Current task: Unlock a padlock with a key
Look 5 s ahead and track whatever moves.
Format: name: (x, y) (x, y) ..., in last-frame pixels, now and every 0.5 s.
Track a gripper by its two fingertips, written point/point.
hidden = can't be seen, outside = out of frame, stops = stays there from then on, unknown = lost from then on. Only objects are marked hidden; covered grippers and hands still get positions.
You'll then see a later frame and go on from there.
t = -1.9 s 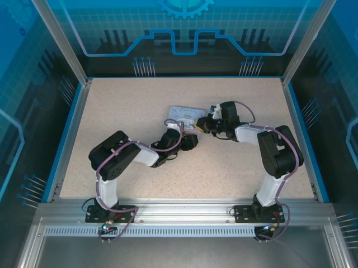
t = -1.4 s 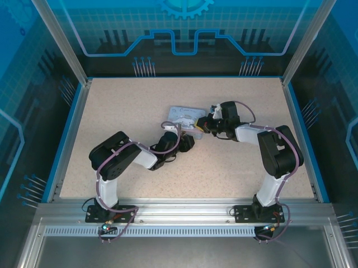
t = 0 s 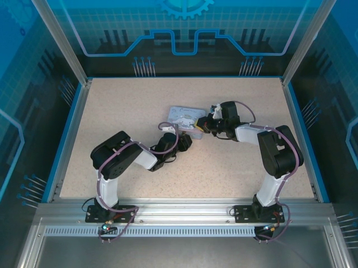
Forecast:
small teal padlock: (184, 133) (184, 133) (185, 134) (185, 134) (185, 133) (186, 131) (189, 129) (191, 128) stops
small metal key: (193, 125) (193, 125) (193, 125) (195, 120) (200, 127) (202, 134) (203, 134) (203, 134) (203, 134) (201, 135) (200, 132)
robot's left gripper: (184, 137)/(189, 136) (185, 137)/(188, 136) (186, 137)/(187, 136) (186, 136)/(187, 136) (185, 133)/(186, 132) (185, 133)/(185, 133) (191, 132)/(191, 131) (191, 129)/(191, 129) (191, 126)/(191, 125) stops
robot's right gripper: (196, 123)/(196, 123) (196, 123)/(196, 123) (197, 123)/(197, 123) (198, 120)/(198, 120) (202, 118)/(203, 118) (207, 137)/(207, 137) (206, 137)/(206, 137) (207, 135)/(207, 135) (209, 132)/(209, 132) (206, 134)/(206, 134) (204, 129)/(204, 129)

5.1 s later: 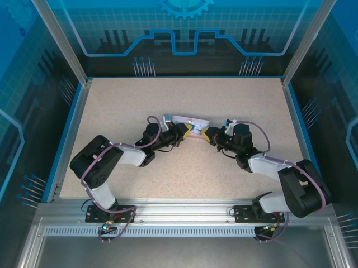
small teal padlock: (191, 127) (191, 127) (191, 127) (191, 127) (191, 127) (191, 127) (191, 123) (192, 119) hidden hidden hidden
small metal key: (200, 131) (197, 130) (197, 130) (196, 130) (196, 132) (197, 132) (197, 131) (197, 131) (199, 123) (201, 115) (199, 112)
robot's left gripper: (190, 125)/(190, 125) (190, 125)/(190, 124) (190, 125)/(190, 125) (189, 125)/(189, 125) (189, 125)/(189, 125) (189, 125)/(189, 125) (188, 125)/(188, 125) (188, 124)/(188, 124) (187, 124)/(187, 123) (182, 119)/(191, 111) (176, 125)/(190, 116)
robot's right gripper: (204, 129)/(204, 129) (202, 128)/(202, 128) (201, 128)/(201, 128) (201, 128)/(201, 128) (200, 128)/(200, 129) (202, 129)/(202, 129) (201, 129)/(201, 130) (202, 128)/(202, 128) (204, 128)/(204, 128) (213, 113)/(213, 113) (205, 109)/(205, 109)

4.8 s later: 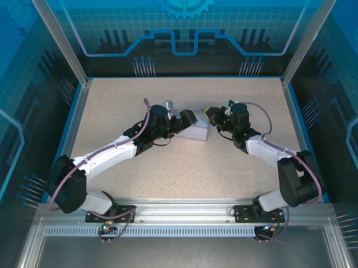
small metal key: (202, 111) (193, 114) (196, 115) (203, 115) (200, 116) (189, 117) (189, 112) (189, 105) (187, 105) (182, 109) (178, 113)
robot's left gripper: (180, 123)/(193, 115) (175, 129)/(188, 119) (174, 128)/(187, 118) (177, 121)/(192, 114) (178, 125)/(193, 119) (173, 130)/(186, 122) (172, 123)/(184, 115) (172, 127)/(184, 119) (174, 128)/(186, 120) (176, 134)/(188, 125) (181, 136)/(192, 128)
robot's right gripper: (207, 109)/(207, 109) (198, 113)/(198, 113) (199, 114)/(199, 114) (212, 112)/(212, 113) (208, 110)/(208, 110) (193, 116)/(193, 116) (201, 108)/(201, 108) (195, 96)/(196, 96) (188, 104)/(188, 104) (186, 111)/(186, 111) (182, 110)/(182, 110)

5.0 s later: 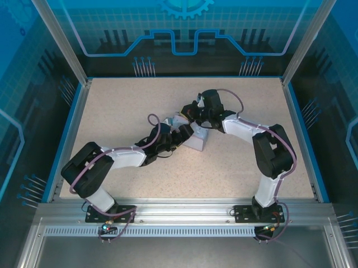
light blue cartoon tin box: (190, 131) (191, 127) (191, 126) (193, 123) (192, 122) (192, 122) (191, 124) (190, 126) (189, 128) (191, 128) (192, 128)
small teal padlock: hidden hidden (188, 118) (189, 116) (189, 116) (188, 116) (187, 118) (186, 121) (184, 124) (187, 126) (185, 133)
small metal key: (178, 113) (176, 112) (178, 108) (183, 103) (194, 98) (190, 102) (186, 106) (182, 109) (179, 112) (179, 112) (177, 115)
robot's left gripper: (181, 136)/(192, 128) (184, 132)/(194, 124) (178, 140)/(189, 134) (170, 148)/(184, 141) (166, 136)/(183, 130) (155, 138)/(173, 134) (147, 140)/(165, 137) (145, 149)/(164, 146) (152, 144)/(170, 143) stops
robot's right gripper: (182, 110)/(182, 110) (179, 110)/(179, 110) (183, 105)/(183, 105) (189, 100)/(189, 100) (198, 95)/(198, 95) (197, 98)/(197, 98) (180, 109)/(180, 109) (183, 108)/(183, 108) (182, 108)/(182, 108) (181, 109)/(181, 109) (180, 113)/(180, 113)

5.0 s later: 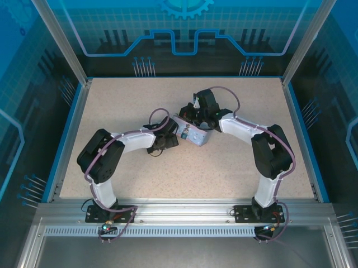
light blue cartoon tin box: (192, 128) (190, 133) (188, 135) (185, 138) (186, 131) (185, 124) (184, 124) stops
small teal padlock: (185, 134) (182, 135) (180, 138) (178, 140) (181, 139) (184, 136) (183, 136) (183, 136) (184, 140) hidden hidden
small metal key: (177, 115) (178, 117) (177, 119) (174, 121) (170, 117) (167, 114) (166, 114) (166, 114) (167, 120) (178, 119) (185, 119)
robot's left gripper: (153, 144)/(171, 140) (154, 146)/(172, 141) (152, 148)/(170, 143) (150, 153)/(168, 147) (152, 151)/(170, 147) (151, 152)/(170, 148) (151, 154)/(169, 149) (152, 153)/(171, 149) (153, 167)/(172, 161) (161, 152)/(179, 148) (176, 144)/(192, 145)
robot's right gripper: (180, 113)/(180, 113) (182, 116)/(182, 116) (181, 118)/(181, 118) (177, 121)/(177, 121) (170, 117)/(170, 117) (170, 113)/(170, 113) (169, 113)/(169, 113) (169, 112)/(169, 112) (170, 121)/(170, 121) (181, 117)/(181, 117) (189, 116)/(189, 116)

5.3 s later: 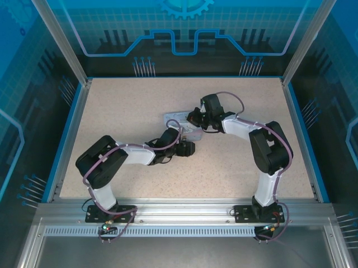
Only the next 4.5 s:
light blue cartoon tin box: (183, 126) (183, 124) (184, 122) (186, 118) stops
small teal padlock: (184, 140) hidden hidden (185, 131) (186, 130) (187, 129) (188, 129) stops
small metal key: (186, 120) (186, 120) (186, 121) (186, 121) (186, 121) (186, 121) (190, 117) (196, 110) (203, 104) (206, 126)
robot's left gripper: (178, 142)/(192, 145) (178, 138)/(193, 142) (184, 135)/(198, 138) (186, 131)/(198, 131) (186, 132)/(193, 131) (188, 131)/(192, 131) (190, 131)/(193, 131) (191, 131)/(192, 131) (190, 131)/(191, 131) (190, 128)/(191, 127)
robot's right gripper: (189, 118)/(189, 118) (189, 118)/(189, 118) (189, 119)/(190, 119) (189, 119)/(190, 119) (189, 119)/(190, 119) (189, 119)/(189, 119) (189, 119)/(189, 119) (190, 118)/(190, 118) (203, 102)/(203, 103) (209, 134)/(209, 135)

